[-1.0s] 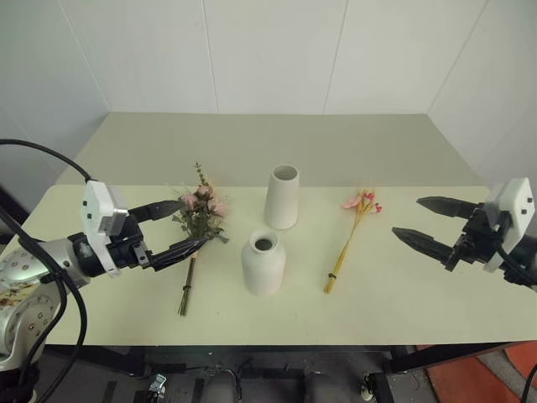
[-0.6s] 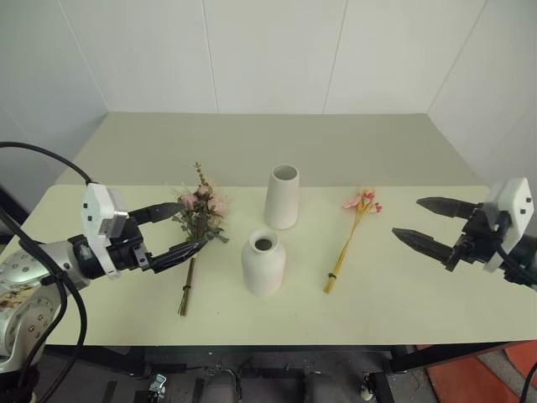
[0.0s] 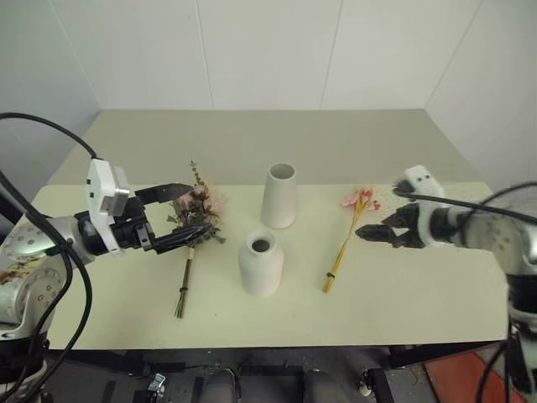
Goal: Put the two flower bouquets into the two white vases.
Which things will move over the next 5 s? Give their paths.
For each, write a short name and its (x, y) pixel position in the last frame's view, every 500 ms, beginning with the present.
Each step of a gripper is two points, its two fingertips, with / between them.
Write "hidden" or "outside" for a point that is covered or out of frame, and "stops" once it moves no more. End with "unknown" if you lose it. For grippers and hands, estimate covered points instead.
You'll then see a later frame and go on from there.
yellow-stemmed bouquet with pink flowers: (352, 232) (352, 231) (346, 228) (370, 142) (351, 39) (296, 57) (278, 89) (261, 122) (264, 121) stops
left gripper: (194, 188)/(213, 226) (192, 191)/(215, 228) (189, 193)/(210, 228) (189, 190)/(211, 226) (189, 188)/(210, 224) (186, 193)/(208, 228) (180, 206)/(202, 237) (175, 218)/(197, 246) (172, 229)/(191, 248) (171, 235)/(185, 249) (170, 234)/(180, 242)
right gripper: (381, 222)/(355, 233) (356, 222)/(336, 238) (342, 219)/(344, 227) (363, 145)/(365, 151) (344, 55)/(339, 59) (304, 76)/(297, 83) (317, 122)/(306, 140) (331, 168)/(315, 196) (334, 179)/(324, 210) (336, 182)/(327, 214) (337, 187)/(331, 220)

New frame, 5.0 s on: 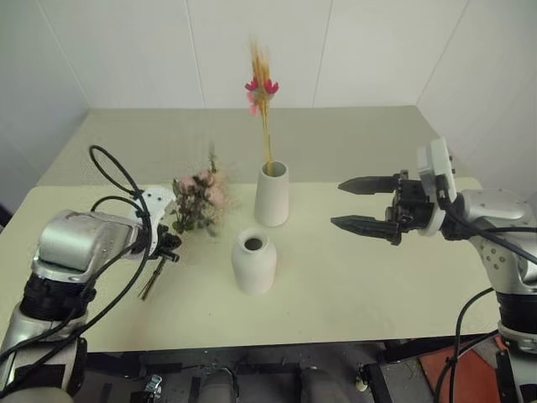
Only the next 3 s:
pink rose bouquet with green leaves: (188, 221) (163, 84) (224, 69) (260, 98) (265, 136) (253, 141) (253, 143)
left gripper: (170, 234)/(180, 242) (177, 137)/(185, 142) (236, 132)/(245, 137) (259, 169)/(267, 175) (241, 194)/(254, 217) (197, 211)/(218, 242) (167, 227)/(189, 264)
right gripper: (337, 187)/(331, 220) (349, 199)/(345, 233) (369, 210)/(370, 252) (375, 212)/(375, 255) (376, 214)/(377, 257) (380, 215)/(381, 257) (388, 220)/(388, 259)

